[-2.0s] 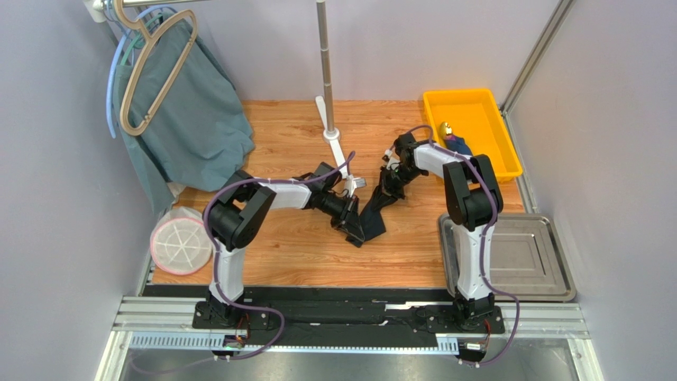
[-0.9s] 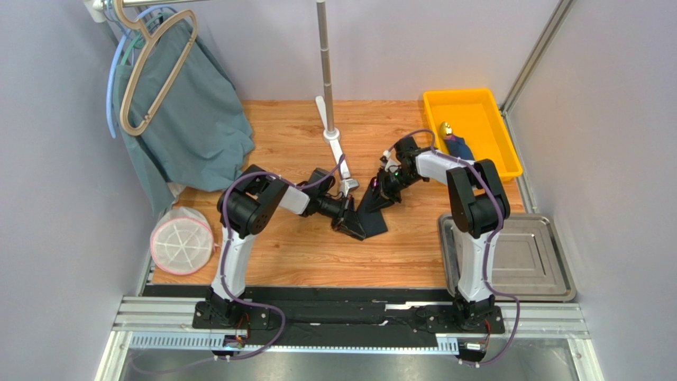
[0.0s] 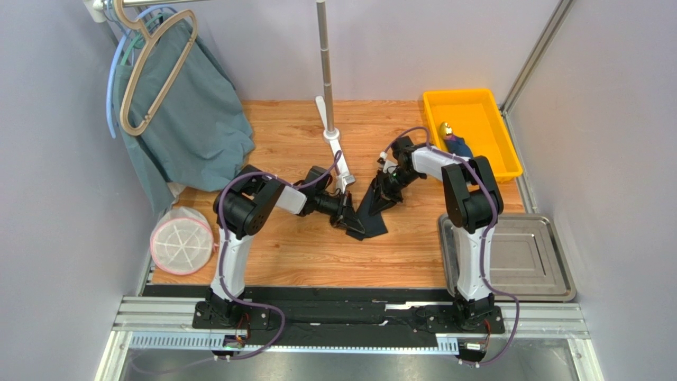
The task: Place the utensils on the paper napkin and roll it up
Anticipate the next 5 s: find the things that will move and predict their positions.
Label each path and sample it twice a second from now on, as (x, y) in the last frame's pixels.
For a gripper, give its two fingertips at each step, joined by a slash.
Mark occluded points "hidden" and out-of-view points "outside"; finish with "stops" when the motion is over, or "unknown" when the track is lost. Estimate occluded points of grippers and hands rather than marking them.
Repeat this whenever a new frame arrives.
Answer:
black napkin utensil roll: (370, 213) (371, 213) (371, 213) (371, 213) (370, 211) (369, 207) (369, 198) (365, 185) (352, 193) (347, 202) (345, 203)
robot's left gripper: (364, 231)/(364, 231) (364, 231)/(364, 231) (364, 231)/(364, 231) (364, 231)/(364, 231) (355, 206)/(364, 207) (324, 190)/(341, 196) (310, 180)/(325, 193) (320, 183)/(327, 199) (332, 184)/(334, 196) (339, 186)/(337, 201) (344, 194)/(342, 206)
robot's right gripper: (371, 212)/(372, 213) (373, 195)/(383, 200) (372, 202)/(379, 206) (374, 204)/(374, 204) (373, 200)/(373, 200) (371, 194)/(371, 194) (367, 186)/(367, 186) (361, 168)/(361, 168) (347, 176)/(347, 176) (339, 185)/(339, 185) (337, 187)/(337, 187)

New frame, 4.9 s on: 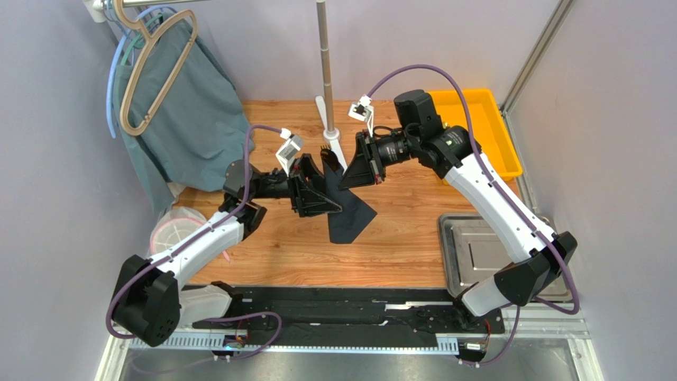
black napkin utensil roll: (345, 203) (343, 202) (339, 198) (331, 189) (329, 187) (326, 187) (325, 187) (327, 182) (329, 172) (332, 169) (335, 168)
robot's left gripper: (345, 193)/(342, 206) (344, 198)/(344, 199) (337, 194)/(337, 194) (333, 184)/(333, 184) (331, 182)/(331, 182) (332, 184)/(332, 184) (335, 185)/(335, 185) (335, 182)/(335, 182) (331, 166)/(331, 166) (334, 163)/(334, 163) (341, 163)/(341, 163)
robot's right gripper: (338, 187)/(338, 187) (336, 188)/(336, 188) (344, 178)/(351, 166) (364, 194)/(372, 179) (364, 190)/(364, 190) (351, 185)/(351, 185) (327, 198)/(327, 198) (327, 200)/(327, 200) (372, 161)/(389, 150) (342, 179)/(360, 165) (329, 189)/(338, 178)

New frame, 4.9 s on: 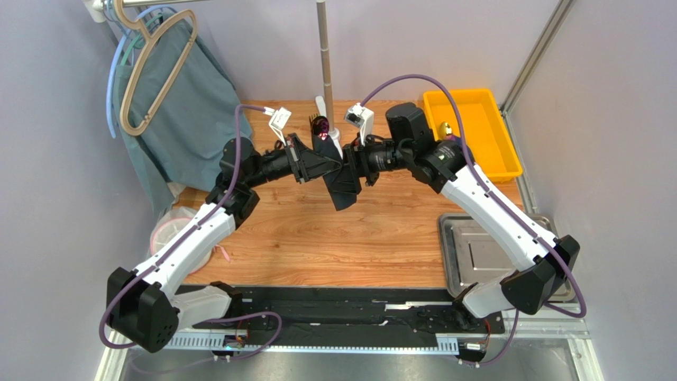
robot's right gripper: (329, 188)/(340, 177) (329, 192)/(331, 188) (333, 187)/(333, 187) (334, 179)/(334, 179) (336, 182)/(336, 181) (335, 182)/(335, 181) (335, 182)/(335, 181) (335, 185)/(336, 181) (342, 183)/(345, 175) (347, 159)/(351, 152) (343, 153)/(344, 152)

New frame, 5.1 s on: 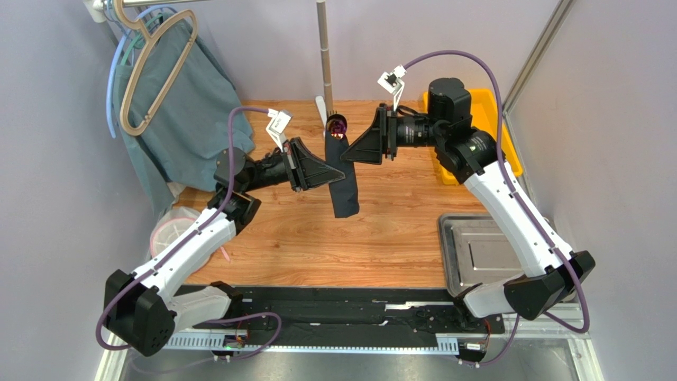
black napkin utensil roll: (342, 168) (341, 165) (339, 158) (340, 157) (340, 155) (341, 155) (345, 157) (349, 155) (367, 149) (430, 130) (458, 137)
robot's left gripper: (345, 173)/(345, 173) (343, 170)/(343, 170) (342, 162)/(342, 162) (343, 162)/(343, 162) (344, 159)/(344, 159) (344, 160)/(344, 160) (348, 161)/(348, 161) (350, 160)/(350, 160) (346, 157)/(349, 161) (337, 174)/(341, 185) (336, 186)/(340, 197)
robot's right gripper: (342, 155)/(347, 150) (350, 165)/(350, 165) (348, 184)/(352, 179) (348, 190)/(352, 184) (348, 195)/(351, 190) (351, 161)/(356, 156) (343, 147)/(347, 146) (343, 150)/(343, 150) (363, 142)/(363, 142) (433, 123)/(433, 123) (455, 130)/(455, 130)

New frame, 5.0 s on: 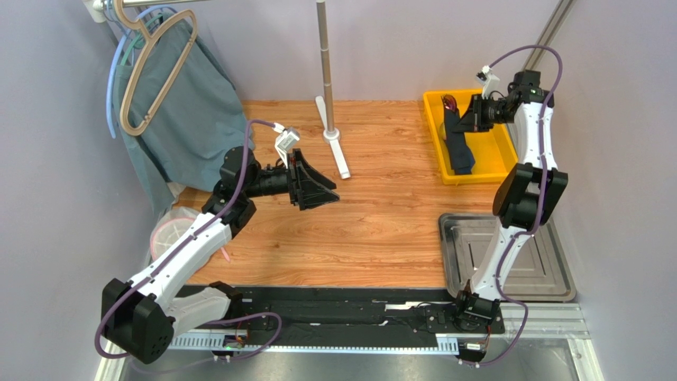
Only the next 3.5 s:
robot's right gripper: (455, 130)/(455, 130) (469, 133)/(469, 133) (458, 134)/(458, 134) (455, 142)/(455, 142) (453, 146)/(454, 146) (453, 145)/(460, 146) (451, 144)/(464, 144) (461, 128)/(478, 128)

